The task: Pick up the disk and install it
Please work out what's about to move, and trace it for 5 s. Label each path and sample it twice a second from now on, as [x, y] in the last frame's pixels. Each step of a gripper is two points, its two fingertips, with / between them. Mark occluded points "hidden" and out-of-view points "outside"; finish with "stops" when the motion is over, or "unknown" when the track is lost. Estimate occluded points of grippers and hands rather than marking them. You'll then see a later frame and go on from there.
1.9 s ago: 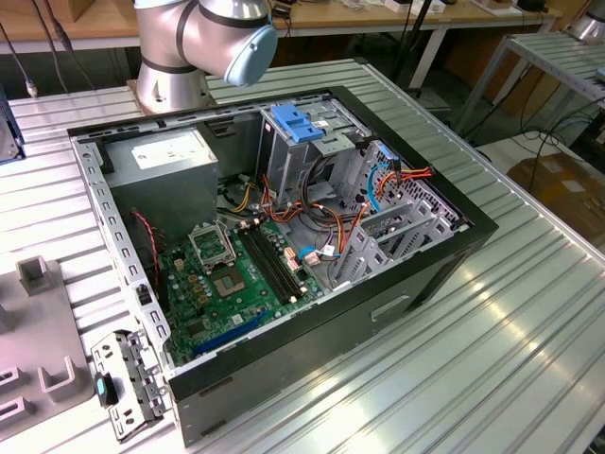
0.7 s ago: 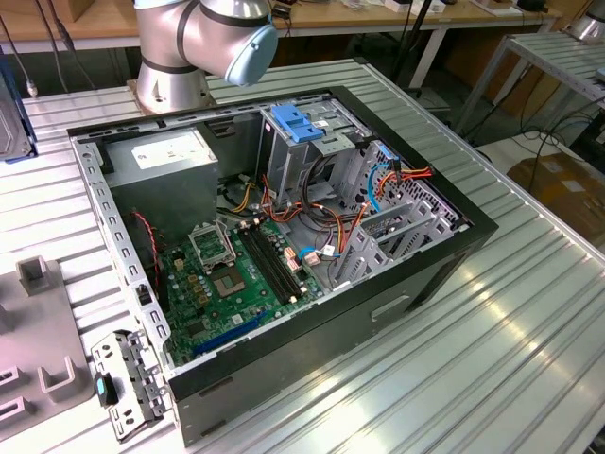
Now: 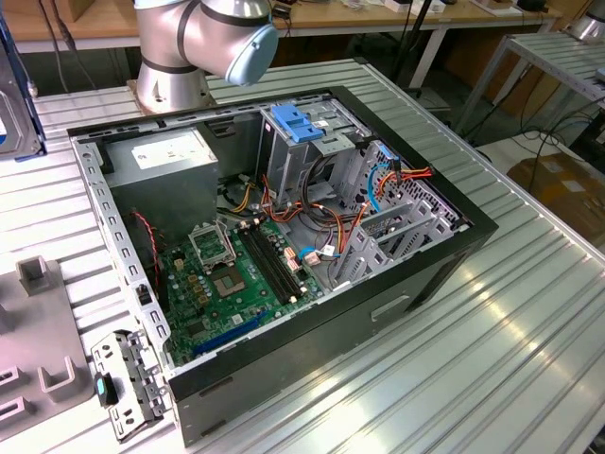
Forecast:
hard disk in blue caddy: [14, 102] [17, 96] [20, 90] [24, 85] [27, 83] [30, 82] [34, 81] [40, 79] [45, 77] [53, 76] [63, 75]
gripper: outside outside outside outside outside outside outside outside outside outside [1, 37]/[7, 55]

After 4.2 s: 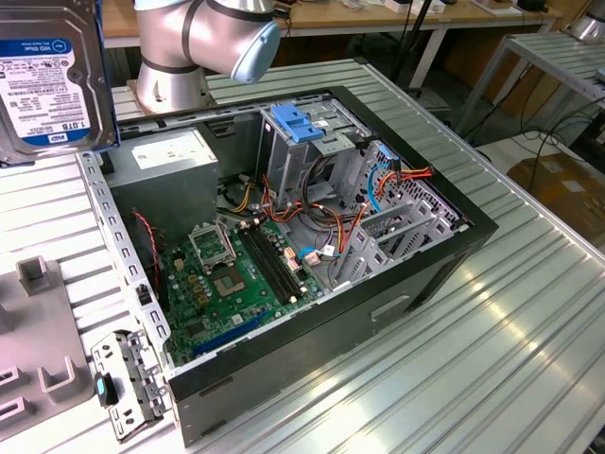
hard disk in blue caddy: [47, 77] [57, 75] [67, 74] [77, 73] [89, 71] [102, 70] [115, 69] [128, 68] [141, 67] [150, 66] [159, 67]
gripper: outside outside [10, 37]/[16, 54] [23, 36]/[29, 53] [36, 35]/[42, 52] [51, 34]/[59, 50] [67, 33]/[75, 49] [83, 32]/[92, 47] [97, 31]/[106, 46] [110, 30]/[119, 45] [123, 30]/[132, 44]

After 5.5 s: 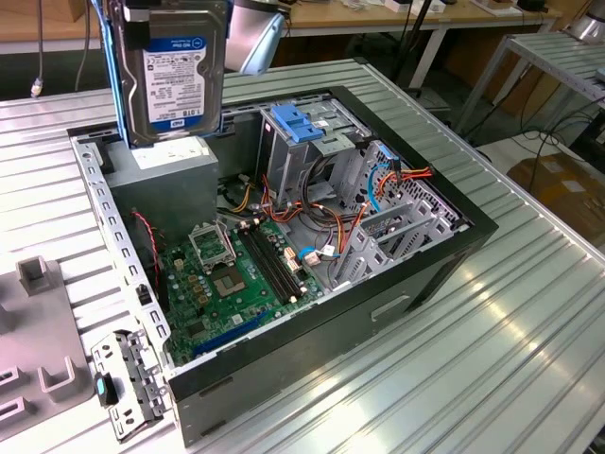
hard disk in blue caddy: [168, 69] [175, 69] [182, 69] [189, 69] [195, 69] [196, 70] [197, 71] [201, 76] [205, 82] [209, 87] [212, 90]
gripper: [128, 35]/[138, 50] [137, 37]/[147, 52] [151, 37]/[162, 51] [159, 36]/[170, 51] [160, 36]/[170, 51] [160, 36]/[170, 51] [161, 38]/[172, 53] [165, 43]/[176, 58] [169, 48]/[180, 63] [173, 53]/[184, 69] [175, 56]/[187, 73]

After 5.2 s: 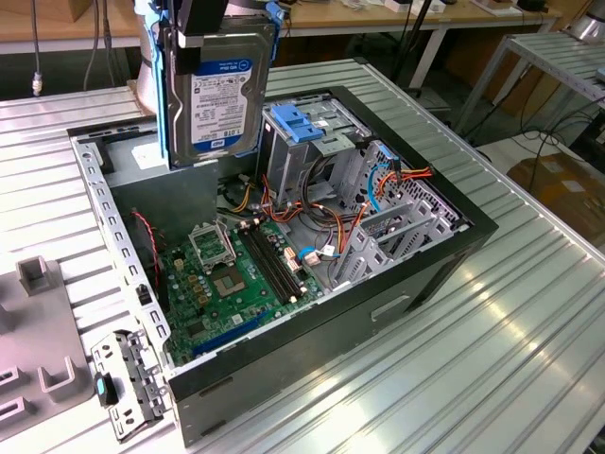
hard disk in blue caddy: [213, 91] [215, 93] [217, 96] [219, 98] [221, 101] [223, 103] [224, 105] [226, 107] [228, 110] [230, 114] [234, 119]
gripper: [176, 57]/[188, 74] [178, 60]/[190, 77] [180, 63]/[192, 79] [182, 66]/[195, 83] [184, 68]/[196, 85] [186, 70]/[198, 88] [187, 72]/[200, 90] [189, 74]/[202, 92] [190, 77]/[204, 95] [193, 80]/[206, 98] [195, 83]/[209, 102]

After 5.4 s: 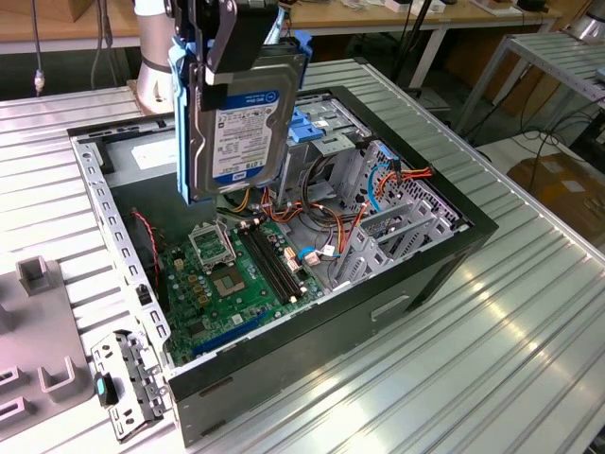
hard disk in blue caddy: [238, 123] [243, 129] [249, 136] [254, 142] [264, 146] [276, 149] [288, 151] [298, 149] [304, 149] stops
gripper: [200, 90]/[213, 109] [204, 96]/[219, 116] [210, 104]/[225, 124] [215, 112]/[231, 132] [221, 120]/[236, 141] [244, 122]/[260, 143] [255, 121]/[272, 142] [266, 120]/[282, 140] [272, 118]/[288, 138] stops

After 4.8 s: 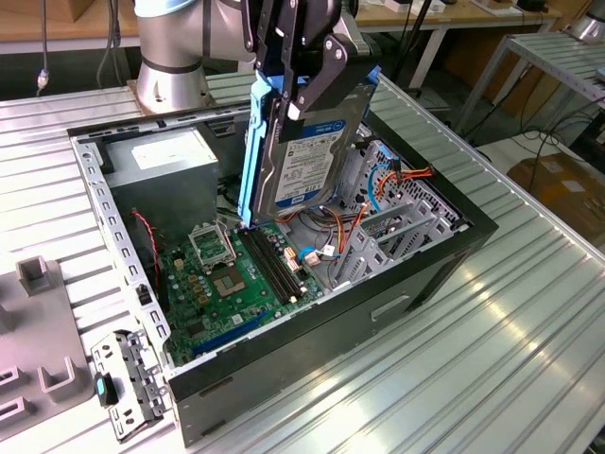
hard disk in blue caddy: [304, 149] [306, 151] [308, 153] [310, 155] [311, 157] [316, 159] [334, 159] [351, 157] [361, 155] [365, 156] [367, 158]
gripper: [272, 118]/[288, 138] [275, 122]/[291, 142] [278, 126]/[295, 146] [278, 126]/[295, 146] [278, 126]/[295, 146] [282, 130]/[299, 151] [295, 133]/[313, 153] [332, 128]/[350, 147] [342, 127]/[360, 145] [342, 127]/[360, 145] [346, 131]/[364, 149]

